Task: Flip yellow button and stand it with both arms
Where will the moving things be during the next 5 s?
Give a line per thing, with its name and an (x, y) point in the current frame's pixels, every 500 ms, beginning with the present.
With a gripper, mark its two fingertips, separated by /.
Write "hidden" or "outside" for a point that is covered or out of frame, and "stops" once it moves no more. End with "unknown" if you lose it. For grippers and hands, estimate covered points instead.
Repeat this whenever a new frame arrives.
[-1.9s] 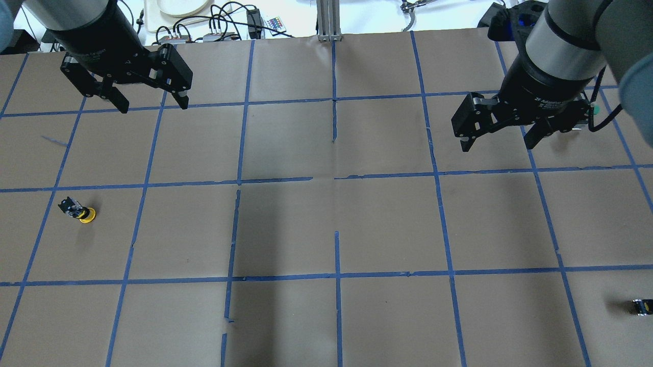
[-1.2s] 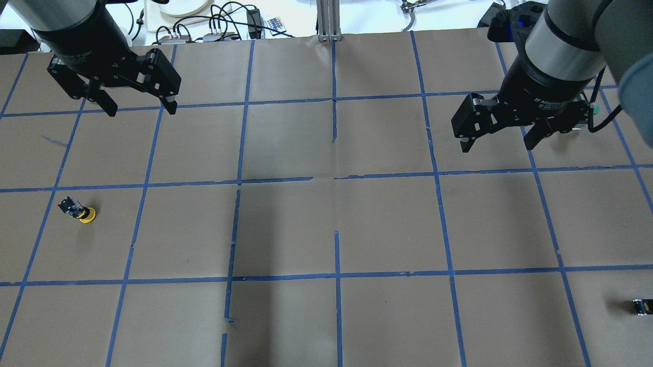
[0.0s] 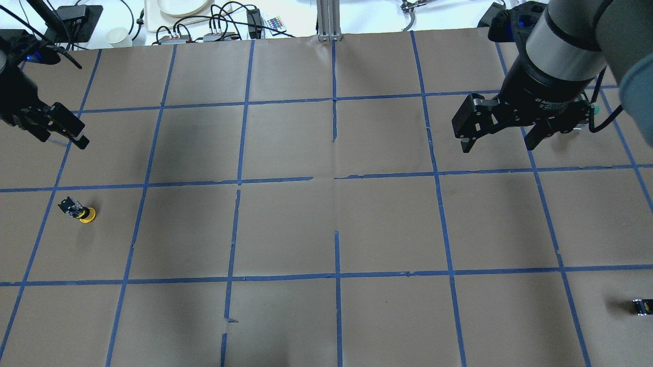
yellow push button: (78, 211) (78, 211) (78, 211) (78, 211) (78, 211) (78, 211) (78, 211) (78, 211) (78, 211) (90, 206) (108, 199)
robot's left gripper: (47, 142)/(84, 148) (35, 169)/(70, 177) (47, 188)/(74, 200) (54, 193)/(78, 209) (58, 194)/(81, 212) (58, 198)/(79, 217) (60, 199)/(80, 219) (61, 200)/(80, 218) (67, 202)/(81, 215) (68, 201)/(77, 210) (89, 190)/(97, 199)
robot's right gripper: (467, 148)/(526, 145) (467, 147)/(525, 145) (467, 148)/(525, 145) (473, 148)/(532, 144) (473, 147)/(533, 143) (474, 145)/(534, 141) (476, 135)/(535, 131) (477, 129)/(537, 126) stops

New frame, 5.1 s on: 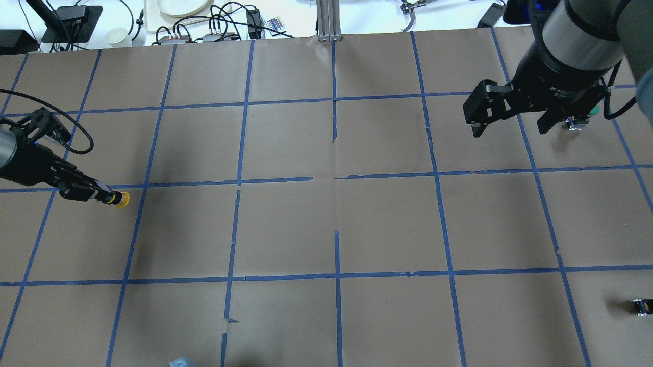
yellow push button: (112, 197) (178, 175) (277, 135) (344, 107) (364, 109) (365, 101) stops
robot's left gripper: (99, 188)/(106, 197) (166, 168)/(173, 173) (263, 132)/(270, 127) (325, 110)/(331, 97) (344, 115)/(349, 101) (346, 107)/(349, 92) stops
robot's right gripper: (477, 131)/(538, 128) (489, 121)/(547, 139) (458, 89)/(496, 136) (433, 65)/(454, 120) (431, 52)/(442, 108) (420, 74)/(433, 133) (411, 64)/(420, 124) (394, 73)/(402, 132) (391, 68)/(397, 126) (383, 70)/(389, 128) (379, 73)/(384, 126)

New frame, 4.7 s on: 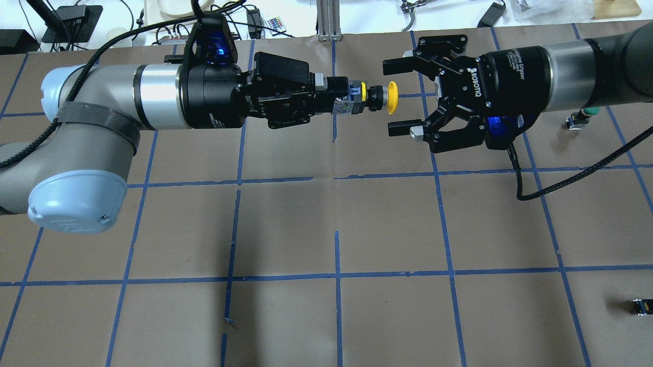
yellow push button: (365, 98) (365, 94) (366, 94) (374, 93) (392, 99) (471, 145) (532, 152) (592, 159) (631, 162) (645, 165) (621, 177)
robot's left gripper: (346, 104)/(349, 89) (346, 103)/(349, 89) (346, 104)/(349, 89) (342, 109)/(346, 84) (327, 108)/(331, 67) (285, 127)/(301, 95) (219, 147)/(253, 131) (148, 137)/(198, 134) (137, 121)/(190, 122) (129, 113)/(181, 112) (135, 114)/(187, 112)
robot's right gripper: (380, 73)/(385, 129) (377, 78)/(381, 120) (375, 84)/(377, 110) (376, 82)/(378, 107) (404, 88)/(408, 113) (475, 126)/(488, 150) (546, 153)/(566, 167) (601, 153)/(619, 151) (640, 151)/(651, 140) outside (629, 177)/(630, 164)

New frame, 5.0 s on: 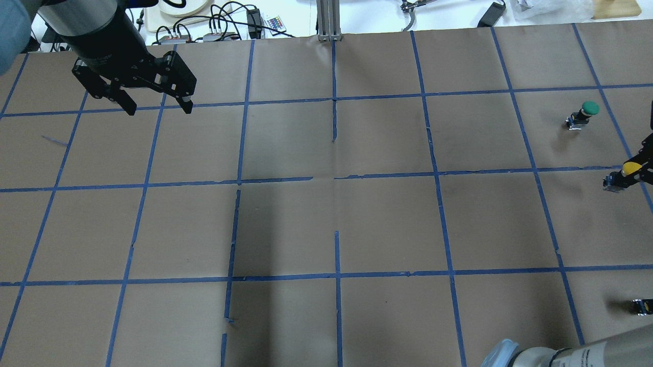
yellow push button: (621, 177) (613, 180) (607, 181) stops
robot's right gripper: (630, 177)/(631, 163) (618, 181)/(618, 167) (615, 182)/(615, 168) (615, 182)/(614, 168) (615, 185)/(614, 165) (625, 185)/(625, 153) (644, 164)/outside (620, 148)/outside (548, 126)/(606, 134) (493, 131)/(555, 144) (475, 157)/(536, 166)

